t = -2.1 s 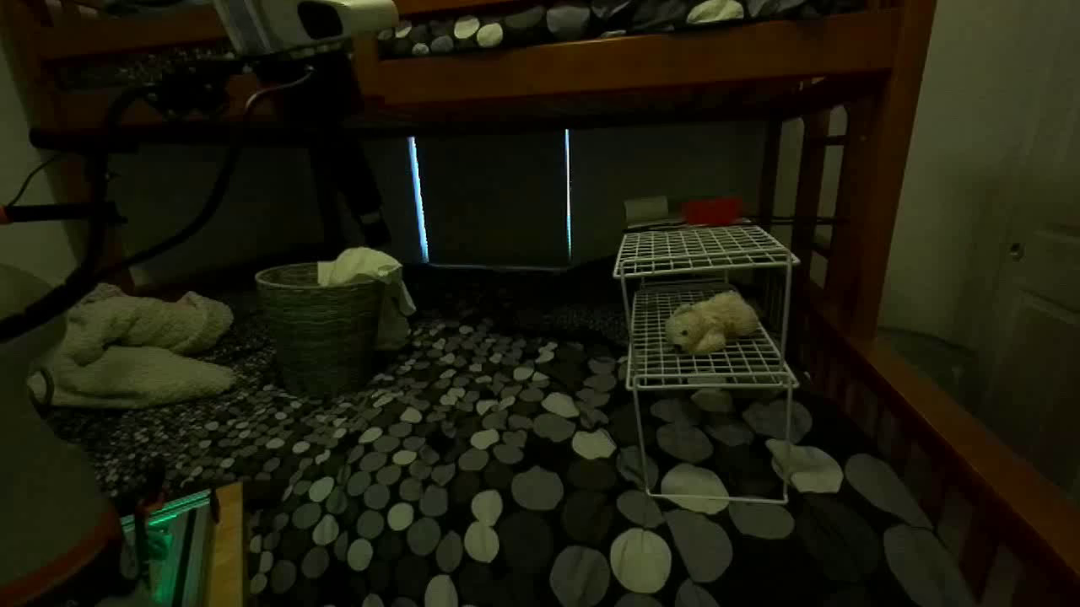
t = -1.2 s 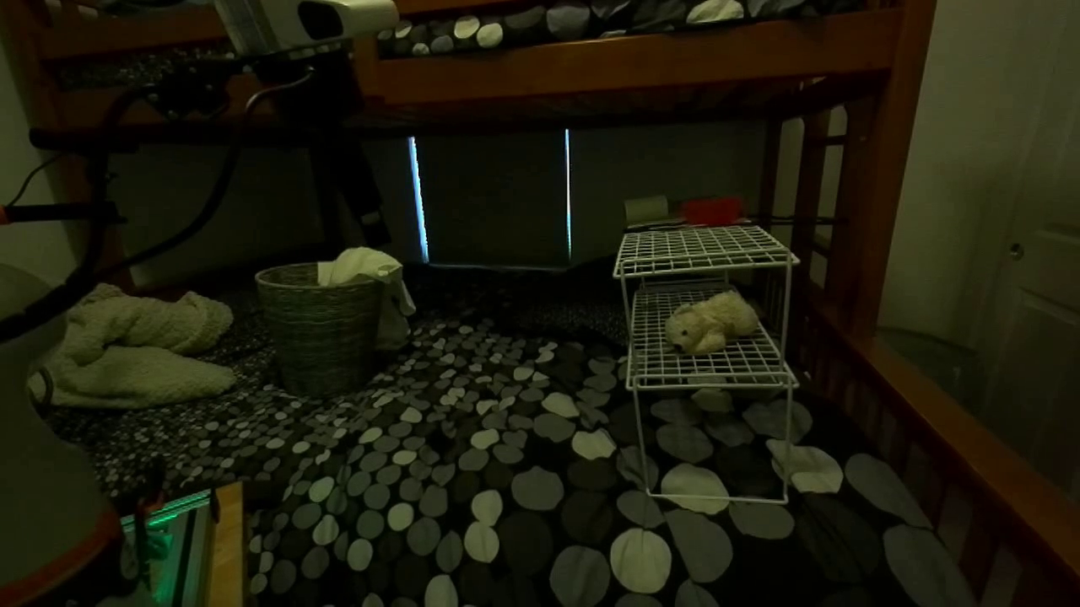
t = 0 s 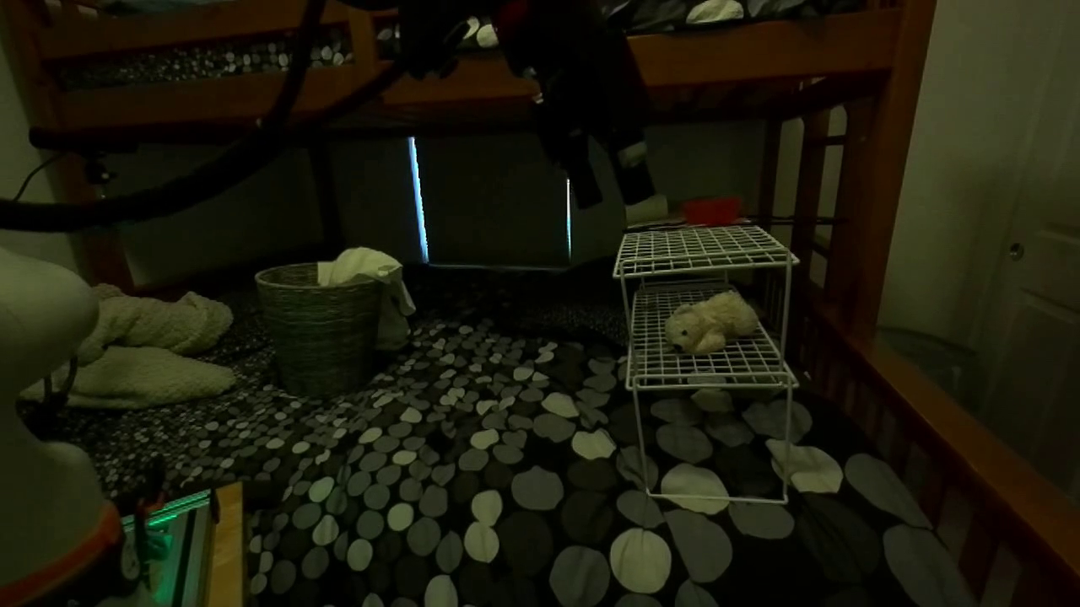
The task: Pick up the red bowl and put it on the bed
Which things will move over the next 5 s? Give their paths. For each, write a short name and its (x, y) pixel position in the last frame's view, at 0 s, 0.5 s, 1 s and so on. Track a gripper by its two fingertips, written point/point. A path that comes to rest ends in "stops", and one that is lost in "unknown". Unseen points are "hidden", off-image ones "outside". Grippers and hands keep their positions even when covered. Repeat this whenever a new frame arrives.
black robot gripper: (641, 202)/(589, 204) (641, 201)/(589, 204) (645, 156)/(596, 160) (656, 143)/(612, 144) (668, 159)/(630, 155) (691, 193)/(658, 184) (721, 203)/(691, 193) (745, 189)/(717, 180) (748, 192)/(721, 184) (741, 204)/(714, 196) (739, 212)/(715, 203)

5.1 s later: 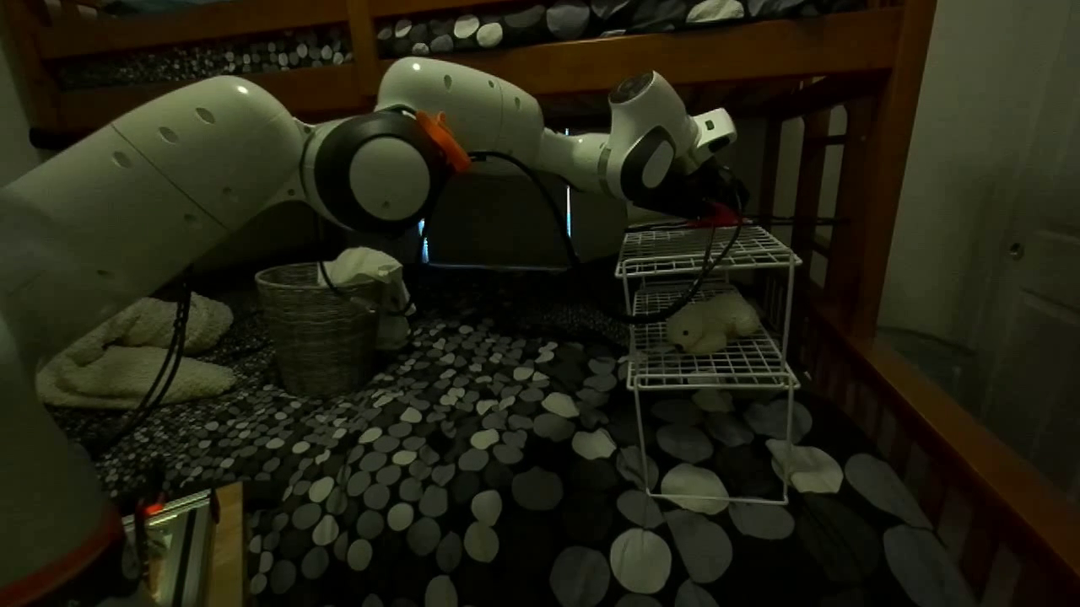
red bowl: (710, 214) (707, 215) (715, 208) (724, 185) (681, 167) (587, 171) (564, 191) (524, 232) (499, 268) (490, 299) (500, 331)
black robot gripper: (739, 212)/(715, 204) (732, 210)/(718, 205) (737, 201)/(729, 198) (752, 180)/(744, 177) (717, 164)/(708, 161) (621, 174)/(613, 171) (597, 192)/(588, 189) (554, 230)/(546, 226) (527, 264)/(518, 261) (517, 295)/(508, 292) (519, 322)/(507, 319)

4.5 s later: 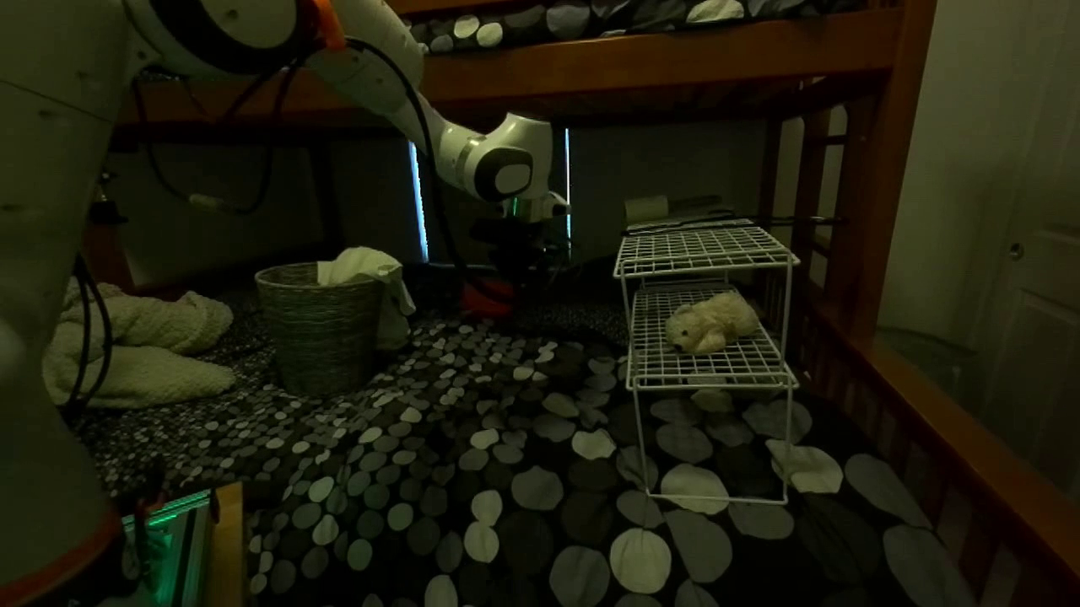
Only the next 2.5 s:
red bowl: (489, 297) (500, 329) (510, 362) (508, 370) stops
black robot gripper: (516, 293)/(508, 290) (519, 320)/(507, 317) (521, 347)/(506, 344) (542, 331)/(509, 325) (547, 323)/(506, 316) (535, 324)/(491, 318)

